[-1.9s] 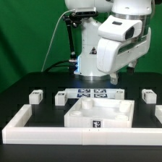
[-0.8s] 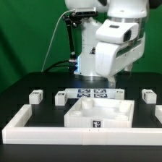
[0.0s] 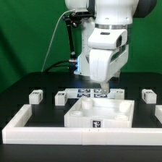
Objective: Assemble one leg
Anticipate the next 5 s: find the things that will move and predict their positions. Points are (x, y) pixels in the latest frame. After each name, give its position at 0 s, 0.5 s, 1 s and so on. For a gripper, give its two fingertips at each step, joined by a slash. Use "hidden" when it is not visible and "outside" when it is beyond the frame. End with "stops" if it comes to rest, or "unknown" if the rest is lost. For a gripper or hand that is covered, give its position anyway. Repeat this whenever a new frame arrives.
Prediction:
white square tabletop: (102, 114) (102, 114) (102, 114) (101, 114) (101, 114) (102, 115) (102, 115) (104, 116) (110, 116) (130, 117) (129, 119)
gripper: (107, 92)/(114, 84) (103, 99)/(109, 90) (102, 101)/(108, 92) (102, 108)/(107, 100) (102, 108)/(106, 102) (104, 105)/(104, 104) (104, 105)/(104, 104) (101, 105)/(101, 104) (107, 105)/(107, 105) (123, 107)/(123, 106) (124, 108)/(124, 107)

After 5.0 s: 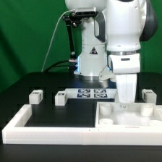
gripper: (124, 108)/(124, 107) (124, 109)/(123, 106) (124, 112)/(123, 103) (124, 110)/(122, 101) (122, 88)/(123, 83) (117, 92)/(126, 86) (119, 90)/(137, 86) (130, 88)/(151, 87) (136, 87)/(156, 85) (139, 85)/(160, 84) (140, 91)/(160, 89)

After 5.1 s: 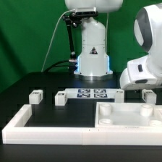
white table leg with tags: (149, 96) (149, 96) (148, 91) (146, 82) (146, 77) (148, 79) (152, 77) (155, 78) (158, 79) (161, 87) (161, 92)
gripper: (140, 92)/(160, 90) (141, 96)/(157, 95) (145, 96)/(154, 96) (143, 89)/(152, 88) (142, 76)/(151, 75) (143, 76)/(153, 75) (148, 71)/(158, 70) (147, 75)/(157, 73) (153, 70)/outside (160, 78)/outside (159, 81)/outside

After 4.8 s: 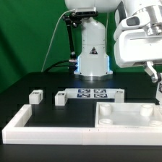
white table leg with tags: (161, 91) (161, 95) (160, 100) (158, 105) (156, 108) stops
gripper: (160, 80)/outside (157, 84)/outside (154, 92)/outside (149, 98)/(161, 97) (149, 99)/(161, 97) (142, 100)/outside (146, 92)/outside (154, 90)/outside (154, 97)/outside (141, 103)/outside (137, 109)/outside

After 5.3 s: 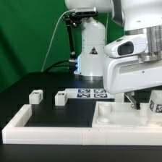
white square tabletop: (127, 119) (127, 119) (127, 119) (130, 120) stops
white table leg with tags: (157, 108) (155, 108) (155, 108) (157, 108) (156, 108) (159, 108) (161, 108) stops
gripper: (139, 108)/outside (147, 106)/outside (149, 106)/(161, 103) (151, 105)/outside (149, 103)/(160, 105) (152, 102)/(157, 105) (160, 102)/(161, 105) (154, 100)/outside (149, 102)/outside (148, 104)/outside (155, 105)/outside

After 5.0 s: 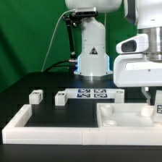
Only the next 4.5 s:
white table leg with tags: (161, 109) (159, 109) (158, 108) (160, 108) (161, 108) (161, 108) (161, 108) (161, 108) (160, 109) (159, 109)
gripper: (155, 105)/outside (153, 105)/outside (155, 104)/outside (161, 104)/outside (160, 103)/outside (153, 103)/outside (150, 105)/outside (146, 106)/outside (154, 105)/outside (153, 105)/outside

